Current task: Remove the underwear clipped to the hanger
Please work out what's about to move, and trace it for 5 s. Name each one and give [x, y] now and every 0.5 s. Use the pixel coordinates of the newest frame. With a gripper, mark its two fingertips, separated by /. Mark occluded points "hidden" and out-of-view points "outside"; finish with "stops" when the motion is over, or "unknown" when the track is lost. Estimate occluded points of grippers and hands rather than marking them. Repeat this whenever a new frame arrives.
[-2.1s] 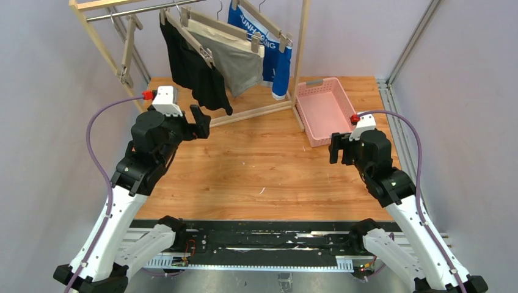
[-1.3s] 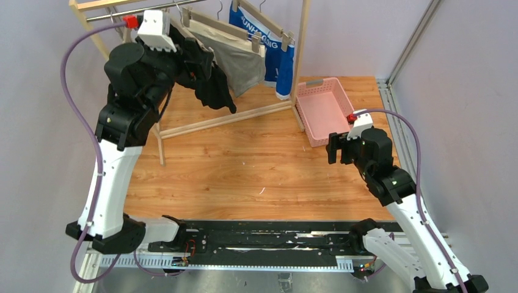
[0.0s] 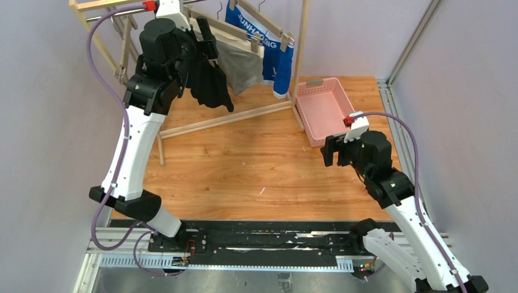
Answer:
black underwear: [198, 67] [202, 65] [196, 68] [190, 71] [188, 70] [187, 68] [186, 66] [185, 83] [199, 135] [218, 169] [243, 176]
wooden clip hanger: [192, 36] [194, 34] [187, 37] [181, 40] [179, 41] [177, 41] [174, 41] [176, 59] [194, 109] [226, 145] [252, 152]
robot's left gripper: [185, 41]/[214, 37] [186, 39]/[212, 34] [175, 43]/[195, 38] [176, 42]/[187, 39] [180, 44]/[187, 42] [183, 42]/[184, 42] [178, 41]/[179, 40] [175, 60]/[175, 60] [188, 121]/[189, 121] [218, 154]/[219, 154] [239, 159]/[239, 160]
robot's right gripper: [322, 148]/[344, 142] [321, 152]/[343, 146] [319, 154]/[341, 148] [319, 154]/[340, 148] [319, 154]/[340, 148] [319, 155]/[340, 150] [317, 156]/[338, 151] [316, 156]/[337, 151] [311, 154]/[332, 149] [295, 138]/[312, 130] [287, 136]/[294, 121]

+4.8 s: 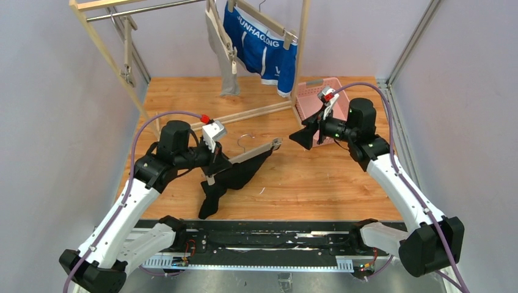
black underwear: [232, 176] [255, 173] [254, 169] [253, 169] [255, 171] [241, 183] [240, 184] [250, 182] [254, 182] [258, 175] [259, 172]
wooden clip hanger: [245, 155] [258, 147] [258, 143] [258, 143] [257, 142] [257, 132] [262, 123] [271, 115] [274, 112] stops
robot's left gripper: [232, 164]/[232, 164] [244, 156]/[244, 156] [243, 152]/[243, 153] [242, 153]/[242, 154] [242, 153]/[242, 154] [243, 150]/[243, 150] [247, 134]/[247, 134] [254, 132]/[254, 132] [258, 131]/[258, 131] [259, 125]/[259, 126] [247, 126]/[256, 137]
robot's right gripper: [290, 136]/[301, 123] [287, 139]/[291, 123] [288, 140]/[291, 126] [288, 141]/[291, 126] [288, 133]/[289, 129] [289, 135]/[294, 120] [284, 146]/[293, 130] [274, 127]/[283, 110] [272, 112]/[279, 96] [273, 100]/[274, 98] [274, 101]/[274, 100]

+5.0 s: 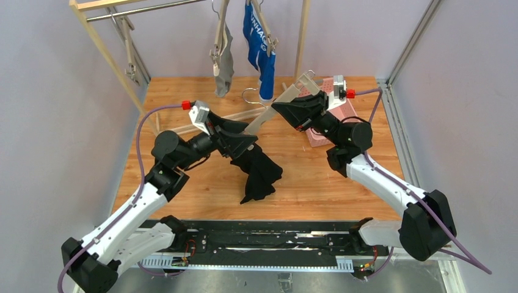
wooden clip hanger: [274, 109] [276, 111] [279, 112] [278, 112] [274, 115] [264, 112] [199, 95] [172, 84] [175, 76] [174, 51] [165, 40]
robot's left gripper: [249, 125]/[257, 136] [238, 130]/[251, 144] [252, 138]/[252, 140] [247, 129]/[256, 148] [258, 139]/[259, 142] [254, 143]/[255, 143] [221, 128]/[222, 129] [145, 119]/[146, 119] [177, 112]/[178, 112] [176, 81]/[177, 81] [168, 67]/[169, 67]
robot's right gripper: [273, 101]/[274, 100] [276, 103]/[276, 101] [279, 104]/[279, 103] [277, 107]/[277, 105] [270, 111]/[270, 109] [267, 116]/[268, 108] [270, 123]/[277, 104] [278, 133]/[290, 118] [282, 137]/[297, 122] [286, 138]/[301, 123] [284, 140]/[299, 126]

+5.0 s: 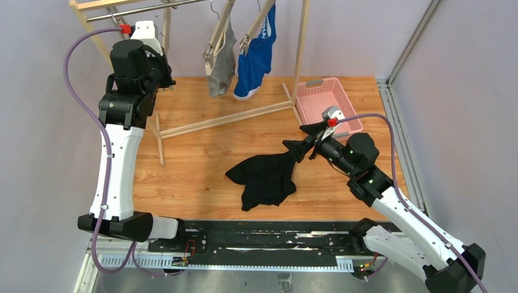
black underwear: [265, 178] [265, 178] [265, 178] [265, 178] [265, 178] [264, 179] [261, 182] [275, 151] [314, 109] [321, 112] [319, 125]
wooden clip hanger: [165, 40] [158, 34] [155, 29] [155, 28] [156, 28] [140, 30] [149, 32] [123, 44] [113, 49] [118, 44] [122, 41]
grey underwear with cream waistband: [220, 58] [220, 58] [219, 57] [219, 55] [218, 54] [218, 55] [218, 55] [217, 55] [217, 54] [218, 52] [215, 48]
robot's left gripper: [168, 68]/[169, 68] [166, 60]/[167, 60] [161, 52]/[162, 52] [161, 54]/[162, 54] [155, 56]/[165, 54] [125, 56]/[156, 49] [122, 56]/[154, 48] [170, 26]/[201, 27] [181, 23]/[211, 26] [194, 28]/[216, 30] [208, 31]/[211, 31]
robot's right gripper: [284, 140]/[300, 126] [282, 141]/[298, 127] [282, 141]/[298, 128] [280, 142]/[296, 129] [278, 160]/[293, 149] [273, 182]/[286, 169] [267, 187]/[269, 186] [278, 159]/[279, 158] [319, 100]/[320, 99] [329, 100]/[331, 100] [315, 115]/[332, 111]

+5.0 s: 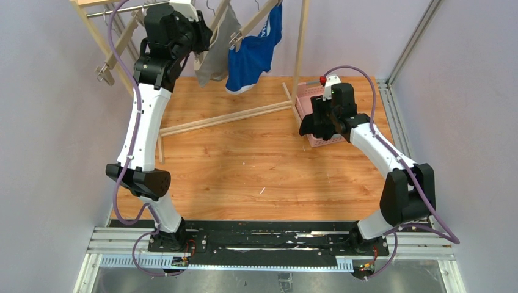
wooden clip hanger: [122, 41] [124, 42] [135, 40] [149, 37] [155, 39] [153, 40] [156, 38] stops
grey underwear with cream waistband: [215, 48] [215, 45] [209, 49] [206, 82] [205, 135] [226, 168] [242, 173] [247, 174] [241, 179] [234, 184] [225, 178]
wooden clip hanger: [214, 24] [212, 23] [204, 28] [202, 58] [202, 111] [225, 148] [240, 153] [245, 152] [244, 146] [243, 138] [246, 123]
robot's left gripper: [207, 31]/[211, 31] [210, 30]/[211, 30] [200, 27]/[200, 27] [198, 61]/[198, 61] [198, 113]/[198, 113] [211, 156]/[212, 156] [225, 162]/[225, 163] [230, 158]/[230, 159] [229, 159]/[230, 160] [228, 153]/[228, 154] [229, 136]/[229, 136]
robot's right gripper: [315, 114]/[332, 110] [317, 114]/[335, 109] [321, 110]/[341, 105] [318, 112]/[339, 107] [310, 115]/[328, 108] [290, 123]/[301, 112] [287, 136]/[287, 118] [280, 147]/[276, 129] [278, 145]/[274, 128] [277, 139]/[281, 121] [269, 123]/[271, 108]

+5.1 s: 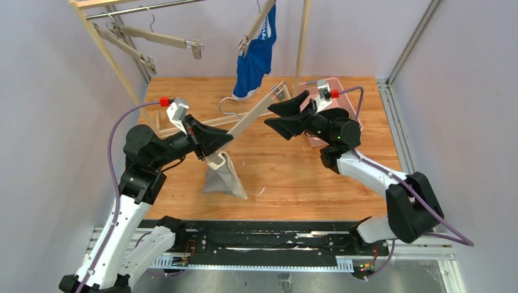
grey underwear with cream waistband: [224, 177] [243, 167] [246, 169] [248, 171] [251, 173] [249, 188] [250, 193] stops
wooden clip hanger: [246, 121] [252, 117] [255, 114] [259, 112] [261, 110] [261, 111] [261, 111] [262, 111] [242, 113] [217, 116] [195, 118]
robot's left gripper: [232, 135]/[232, 135] [240, 130]/[240, 130] [244, 128]/[244, 128] [240, 127]/[249, 136] [233, 137]/[240, 143] [232, 135]/[242, 145] [239, 131]/[244, 136] [244, 134]/[246, 136] [244, 138]/[245, 138] [229, 131]/[229, 131] [193, 141]/[193, 141]
robot's right gripper: [265, 119]/[266, 106] [259, 114]/[258, 101] [254, 105]/[254, 104] [253, 106]/[253, 104] [257, 106]/[257, 104] [257, 107]/[257, 106] [257, 108]/[257, 107] [257, 109]/[257, 107] [257, 112]/[256, 105] [252, 128]/[254, 115] [249, 188]/[258, 171]

